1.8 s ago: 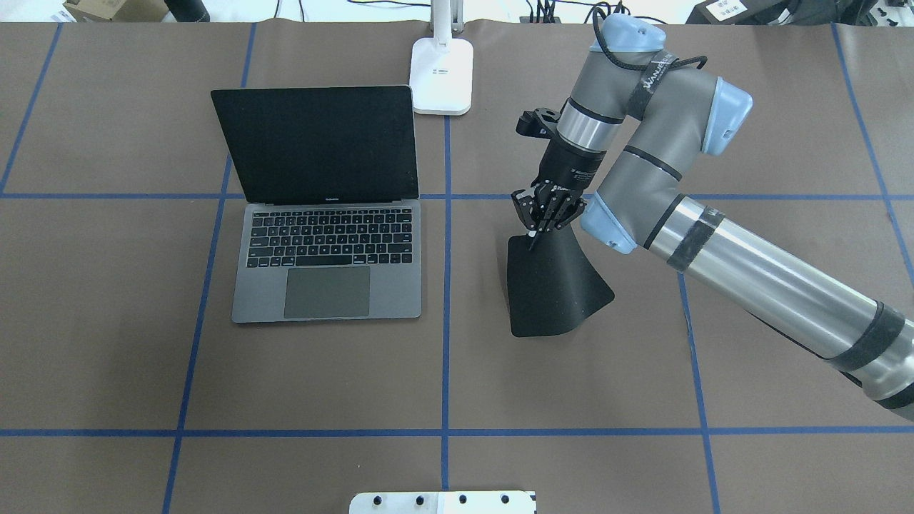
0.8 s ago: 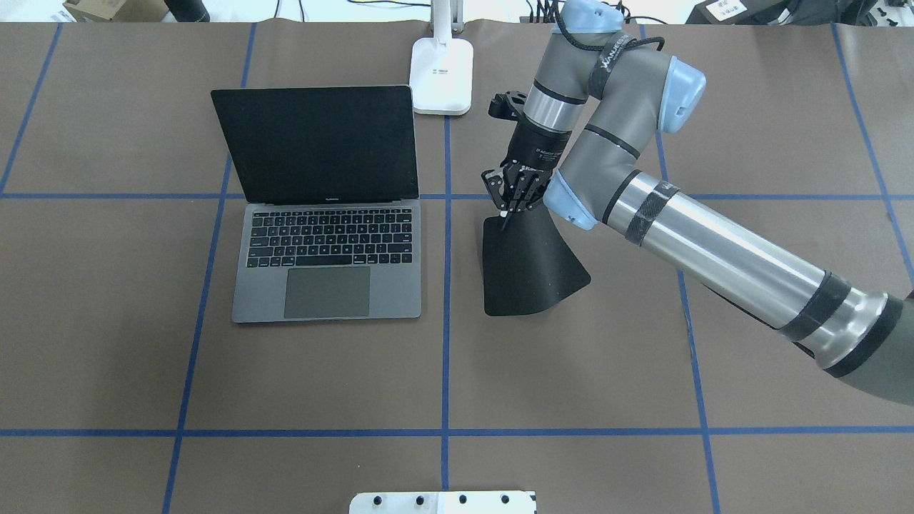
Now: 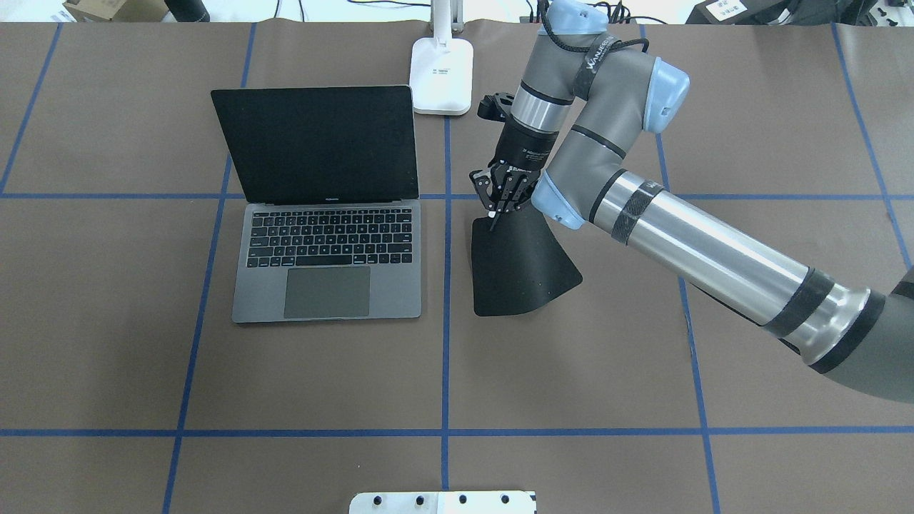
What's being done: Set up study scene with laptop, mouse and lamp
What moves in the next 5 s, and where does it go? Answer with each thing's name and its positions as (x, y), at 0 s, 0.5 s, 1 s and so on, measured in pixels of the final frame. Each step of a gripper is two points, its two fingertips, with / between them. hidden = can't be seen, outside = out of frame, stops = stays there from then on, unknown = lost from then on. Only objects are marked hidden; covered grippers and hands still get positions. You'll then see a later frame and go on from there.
black mouse pad: (521, 261) (520, 260) (510, 256) (504, 257) stops
robot's right gripper: (492, 227)/(493, 227) (491, 227)/(492, 227) (481, 222)/(482, 222) (479, 223)/(479, 223) (482, 224)/(482, 224) (482, 224)/(483, 224) (479, 220)/(479, 220) (478, 219)/(480, 219) (469, 216)/(492, 218) (461, 208)/(503, 210) (464, 187)/(508, 190)

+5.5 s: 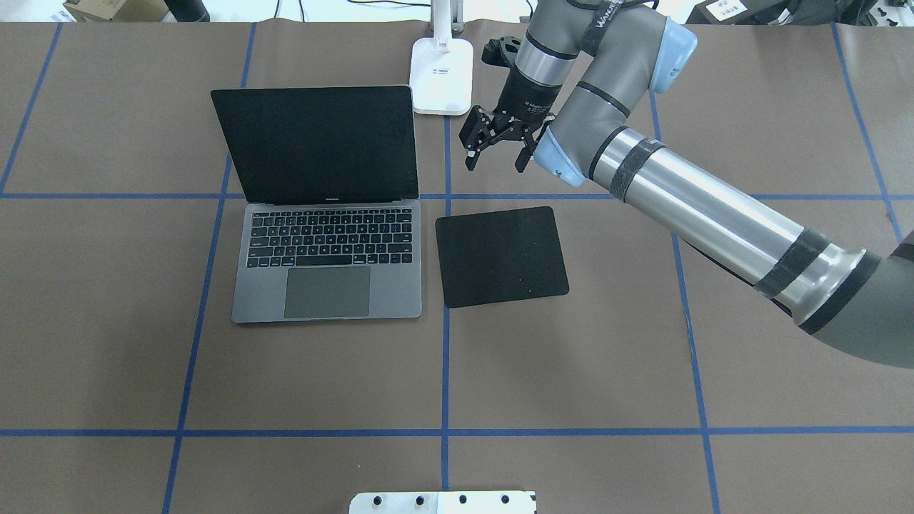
robot's right gripper: (476, 165)/(521, 167) (544, 147)/(588, 150) (643, 133)/(691, 139) (702, 143)/(757, 149) (719, 155)/(775, 161) (717, 152)/(773, 158) (717, 152)/(774, 157) (721, 157)/(778, 162) (748, 185)/(805, 189) (770, 207)/(828, 211) (783, 222)/(841, 223)

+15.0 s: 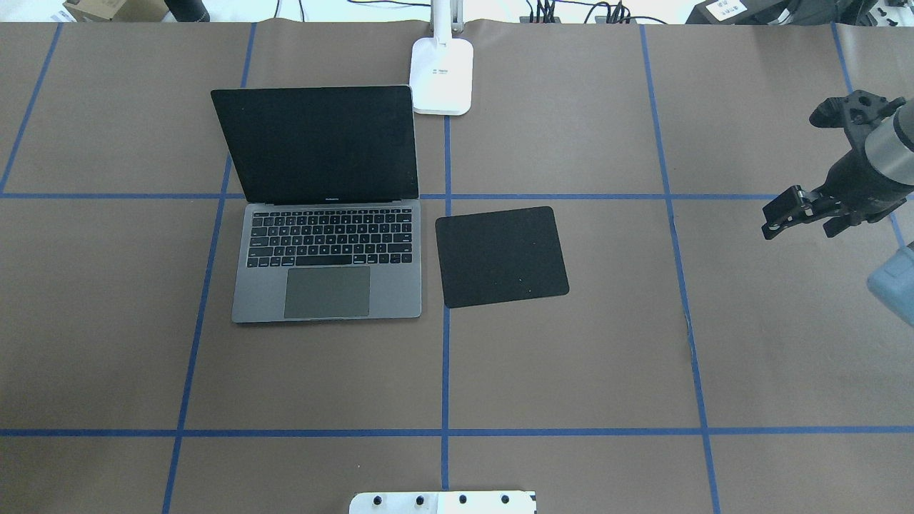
white computer mouse: hidden hidden (1, 473) (3, 425) (4, 385) hidden hidden hidden hidden (76, 123) (180, 175)
robot's left gripper: outside outside outside/(10, 495) (0, 431)/(24, 414) outside/(6, 362) outside outside outside outside/(9, 130) (50, 120)/(88, 108) (202, 193)/(242, 179)
robot's right gripper: (767, 234)/(825, 232) (763, 239)/(821, 237) (761, 242)/(818, 240) (759, 243)/(816, 241) (756, 245)/(813, 242) (755, 248)/(812, 246) (755, 249)/(812, 247) (754, 249)/(810, 246) (753, 247)/(810, 244) (758, 244)/(815, 242) (780, 230)/(838, 229)

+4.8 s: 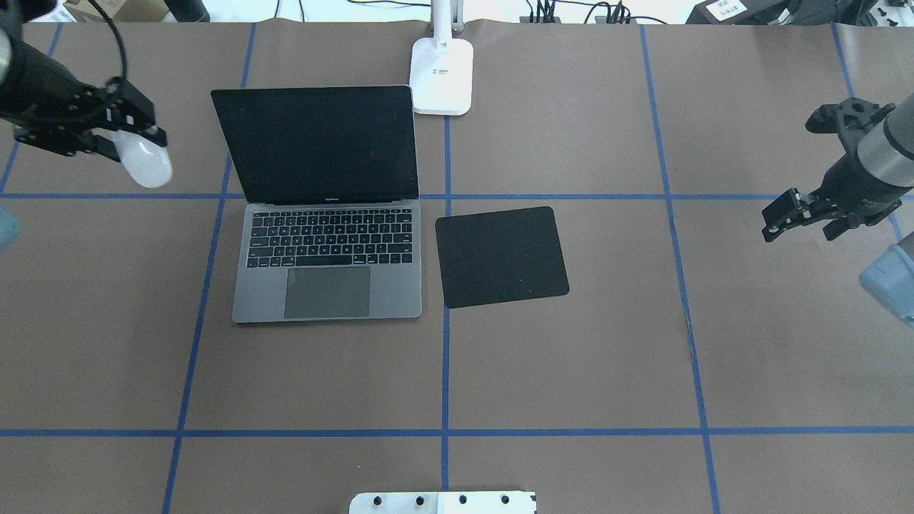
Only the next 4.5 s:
white computer mouse: (139, 153) (232, 205) (366, 289) (437, 279) (465, 272) (495, 269) (492, 266) (488, 263) (490, 261) (495, 256)
robot's left gripper: (119, 151)/(159, 138) (261, 225)/(301, 211) (350, 286)/(390, 273) (421, 272)/(459, 261) (445, 265)/(482, 259) (475, 261)/(510, 256) (471, 260)/(506, 256) (470, 255)/(504, 252) (470, 252)/(506, 249) (467, 248)/(518, 243)
robot's right gripper: (766, 238)/(824, 236) (804, 224)/(862, 222) outside outside outside outside stops

